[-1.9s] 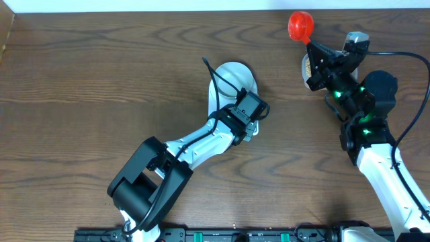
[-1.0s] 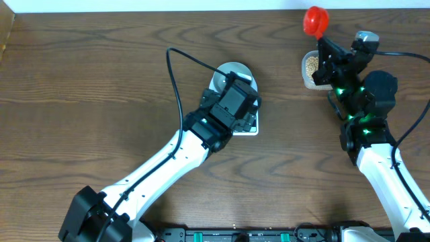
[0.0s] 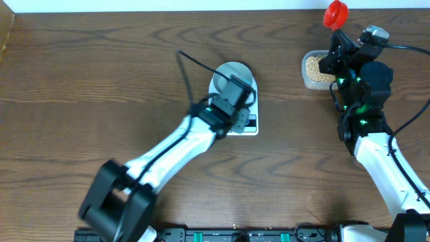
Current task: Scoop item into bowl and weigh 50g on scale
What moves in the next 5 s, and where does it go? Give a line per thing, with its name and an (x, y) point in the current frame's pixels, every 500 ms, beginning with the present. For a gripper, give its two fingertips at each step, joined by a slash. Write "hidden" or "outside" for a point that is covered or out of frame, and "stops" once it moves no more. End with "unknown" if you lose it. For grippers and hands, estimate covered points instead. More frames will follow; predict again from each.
robot's left gripper: (236, 112)/(236, 112) (240, 117)/(241, 118) (240, 117)/(241, 117) (239, 120)/(240, 120) (239, 119)/(240, 120) (241, 113)/(242, 113) (241, 119)/(242, 119) stops

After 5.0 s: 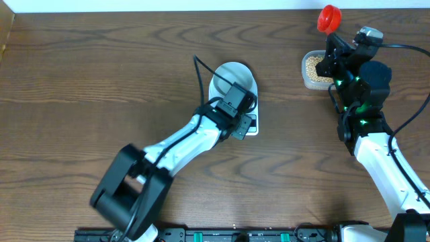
robot's left gripper: (239, 119)/(240, 119) (240, 117)/(240, 118) (240, 119)/(241, 119) (241, 121)/(242, 122) (239, 111)/(240, 112) (240, 122)/(241, 122) (241, 119)/(242, 120) (240, 119)/(241, 120) (241, 119)/(242, 120) (238, 119)/(239, 119) (194, 78)/(214, 84)

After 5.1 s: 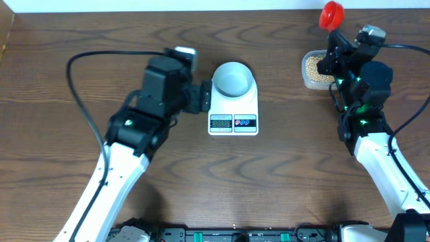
red measuring scoop: (332, 20) (330, 18) (329, 17) (327, 15) (321, 19) (315, 22) (304, 47) (325, 55) (341, 62) (335, 64) (331, 68)
robot's left gripper: (179, 76)/(211, 84) (177, 93)/(208, 108) (163, 92)/(189, 118) (168, 97)/(188, 129) stops
robot's right gripper: (333, 33)/(333, 33) (331, 32)/(331, 32) (331, 31)/(331, 31) (328, 30)/(328, 30) (325, 30)/(325, 30) (320, 34)/(320, 34) (303, 74)/(303, 74) (341, 71)/(341, 71) (340, 71)/(340, 71) (335, 74)/(335, 74) (324, 80)/(324, 80)

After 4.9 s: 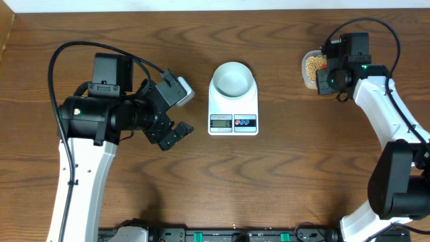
red measuring scoop: (331, 68) (331, 70) (330, 72) (329, 73) (330, 73) (337, 72) (341, 71) (341, 69) (335, 65) (318, 62) (290, 64)
robot's right gripper: (325, 80)/(325, 80) (328, 80)/(328, 80) (333, 80)/(333, 80) (332, 81)/(332, 81) (333, 83)/(333, 83) (343, 80)/(343, 80) (348, 78)/(348, 78) (348, 77)/(348, 77) (347, 73)/(347, 73) (326, 69)/(326, 69) (288, 66)/(288, 66)

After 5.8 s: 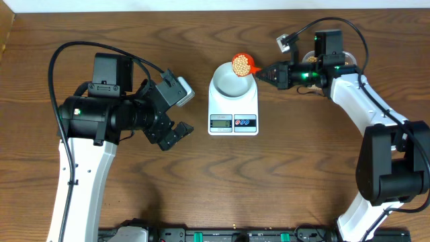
robot's right gripper: (257, 75)/(257, 75) (254, 79)/(254, 79) (251, 80)/(251, 80) (251, 79)/(251, 79) (249, 81)/(249, 81) (253, 76)/(253, 76) (252, 75)/(252, 75) (250, 76)/(250, 76) (250, 73)/(250, 73) (304, 56)/(304, 56) (336, 73)/(336, 73)

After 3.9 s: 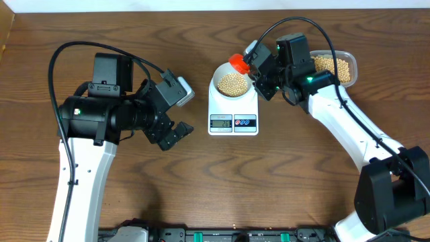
red measuring scoop: (241, 65) hidden hidden hidden hidden (327, 69) (328, 71) (332, 72) (340, 71) (342, 67) (323, 61)
robot's right gripper: (251, 75)/(251, 75) (282, 57)/(282, 57) (334, 70)/(334, 70) (340, 80)/(340, 80) (337, 82)/(337, 82) (324, 84)/(324, 84) (328, 83)/(328, 83) (336, 81)/(336, 81) (348, 80)/(348, 80) (350, 76)/(350, 76) (343, 72)/(343, 72)

